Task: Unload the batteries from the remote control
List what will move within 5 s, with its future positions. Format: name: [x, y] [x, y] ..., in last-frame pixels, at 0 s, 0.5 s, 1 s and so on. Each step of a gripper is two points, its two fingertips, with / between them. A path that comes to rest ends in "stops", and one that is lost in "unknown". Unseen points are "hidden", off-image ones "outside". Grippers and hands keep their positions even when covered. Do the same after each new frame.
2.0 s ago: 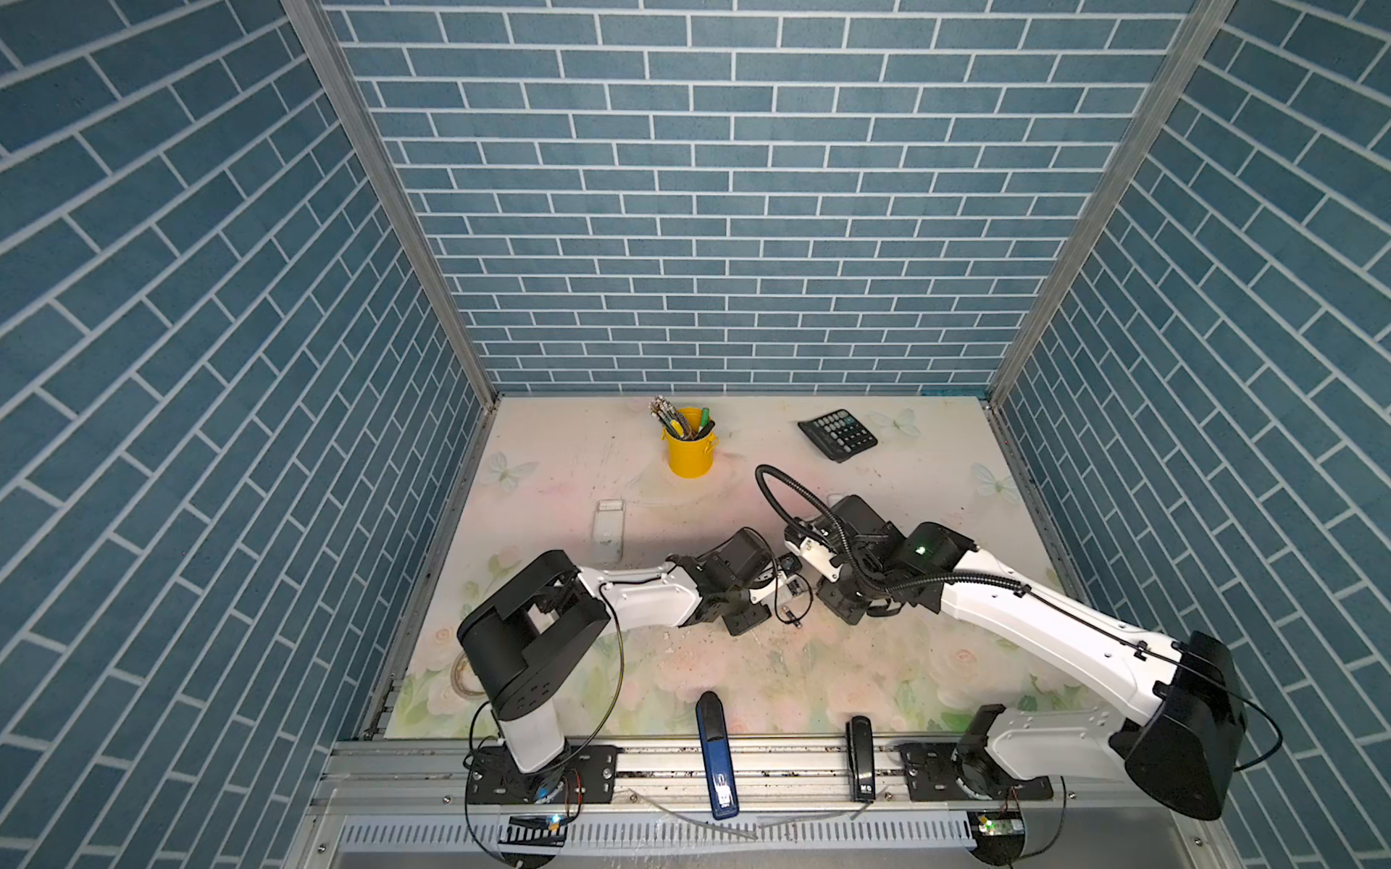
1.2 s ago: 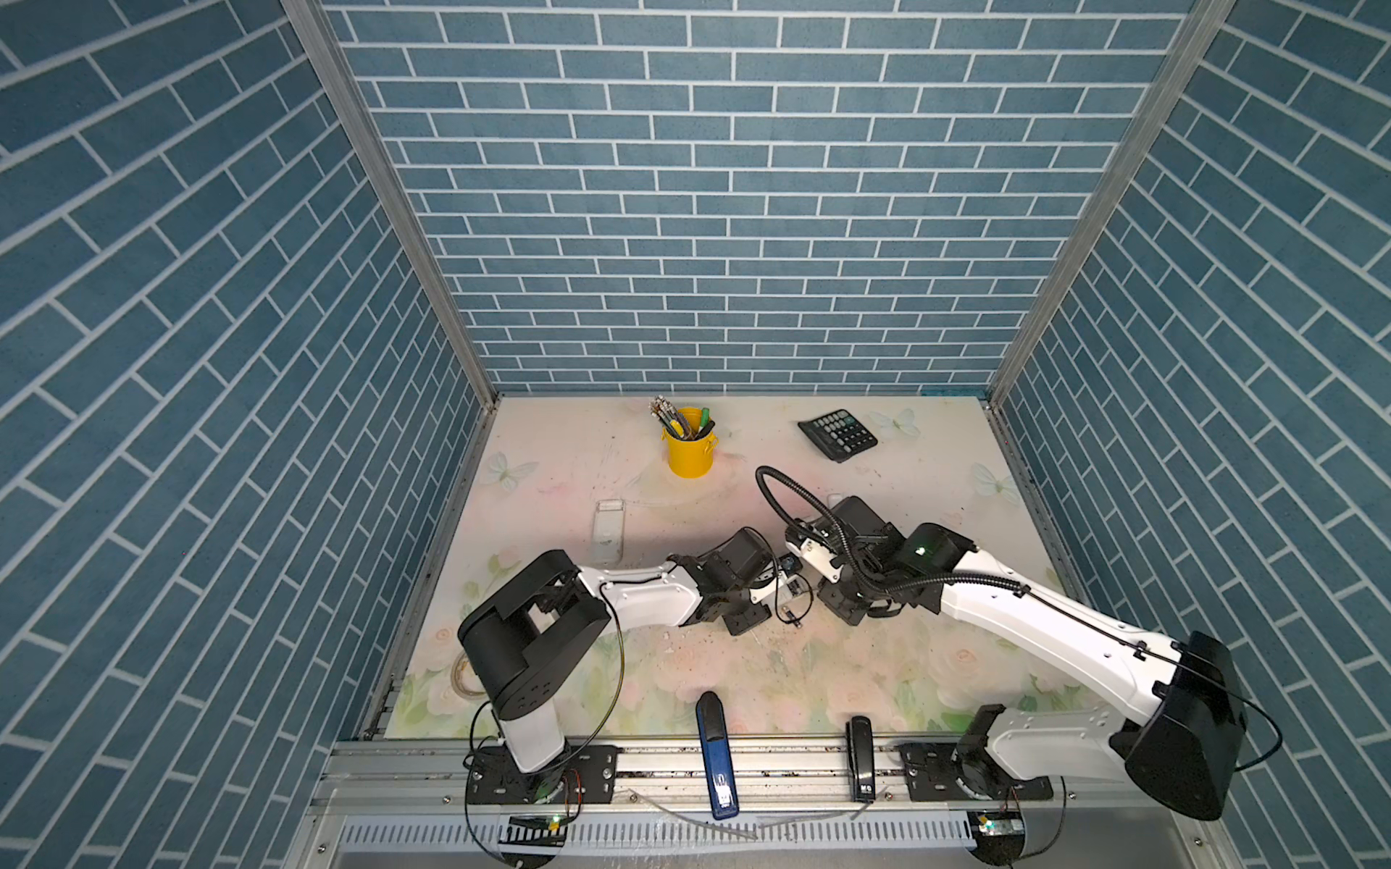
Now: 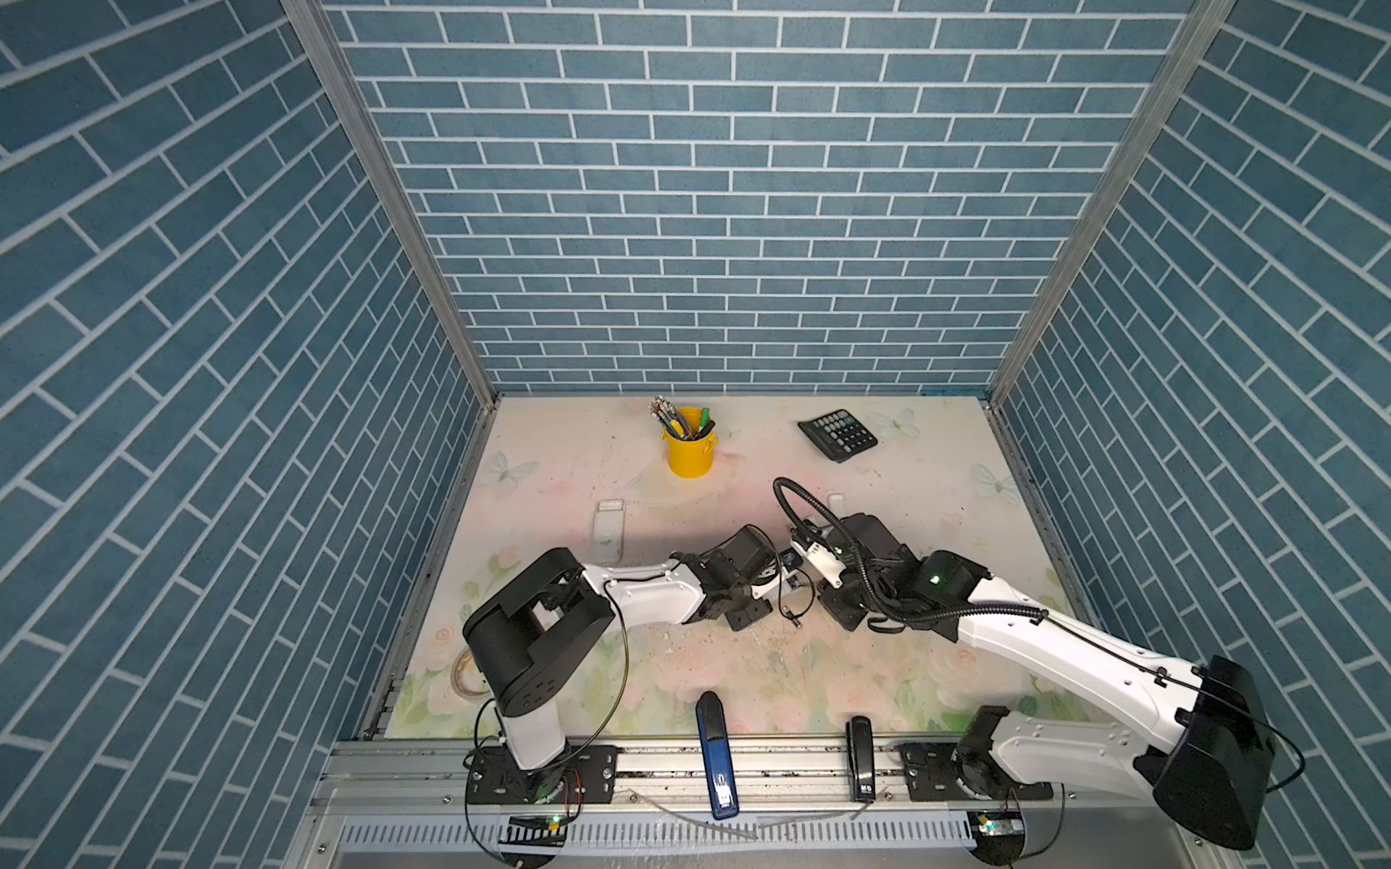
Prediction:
orange-handled screwdriver: hidden hidden hidden hidden hidden [876, 537] [861, 565] [861, 561] [855, 557] stops
robot's right gripper: [820, 588]/[829, 577] [820, 587]/[829, 576] [819, 583]/[828, 572] [823, 562]/[833, 552] [851, 553]/[862, 544] [872, 529]/[886, 531] [861, 556]/[871, 563] [863, 551]/[873, 558] [859, 548]/[867, 555] [853, 544]/[861, 551] [850, 539]/[859, 546]

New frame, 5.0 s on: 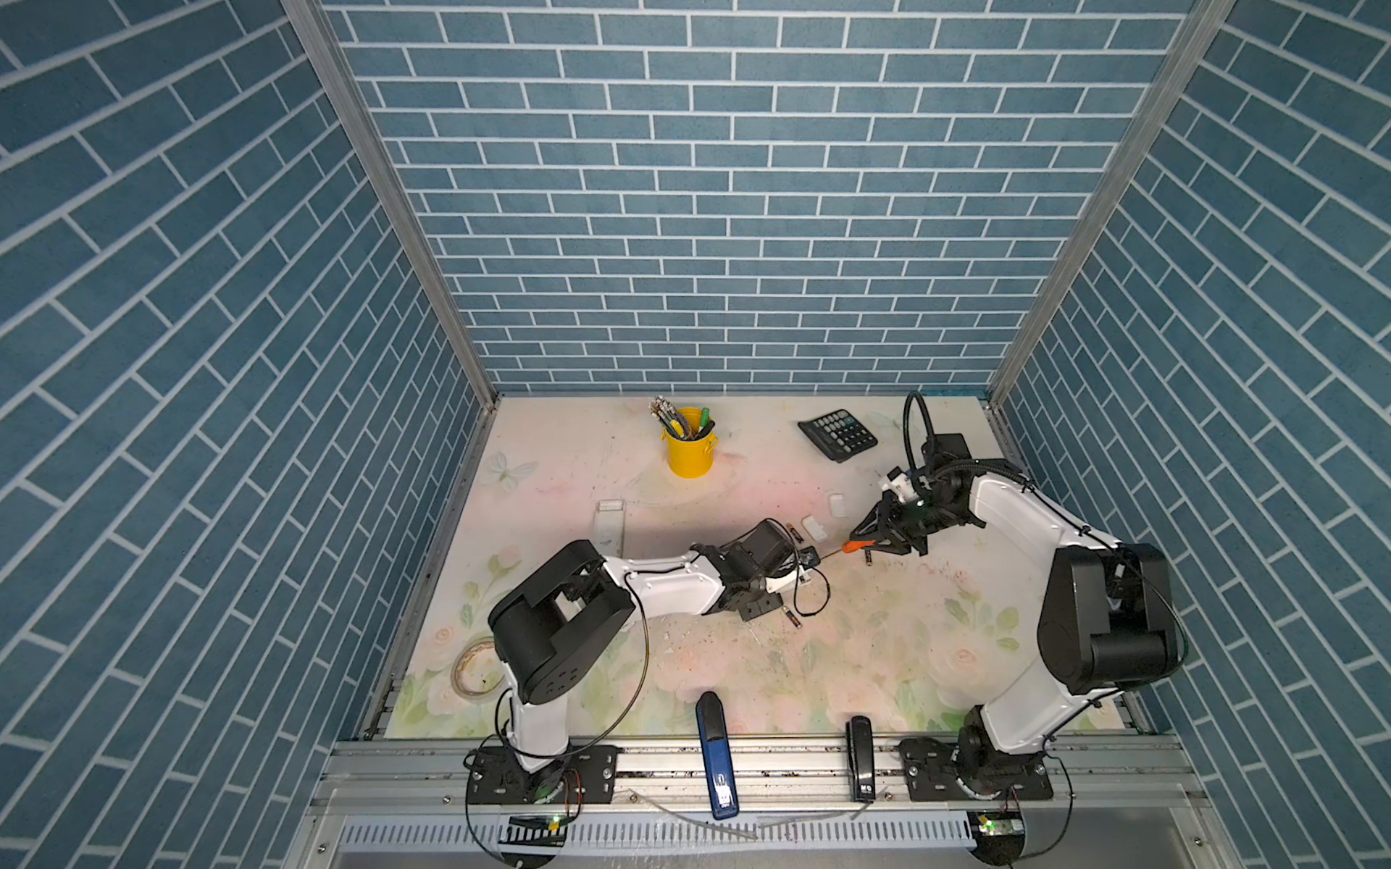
orange-handled screwdriver: [850, 547] [852, 545] [855, 542] [873, 527] [906, 518] [920, 527] [914, 537] [905, 549] [897, 560] stops
robot's left gripper: [759, 572]/[770, 600] [763, 567]/[774, 595] [763, 567]/[774, 595] [746, 570]/[760, 595] [717, 575]/[737, 597] [690, 577]/[714, 592] [690, 578]/[716, 592] [683, 565]/[718, 579] [635, 513]/[688, 518] [511, 524]/[569, 507] [505, 544]/[561, 530]
robot's right gripper: [850, 539]/[859, 546] [847, 537]/[856, 543] [849, 537]/[857, 543] [872, 525]/[882, 530] [917, 517]/[927, 523] [928, 526]/[934, 535] [922, 528]/[927, 537] [920, 542]/[932, 560] [933, 552]/[969, 591] [979, 540]/[1029, 571] [938, 536]/[994, 548]

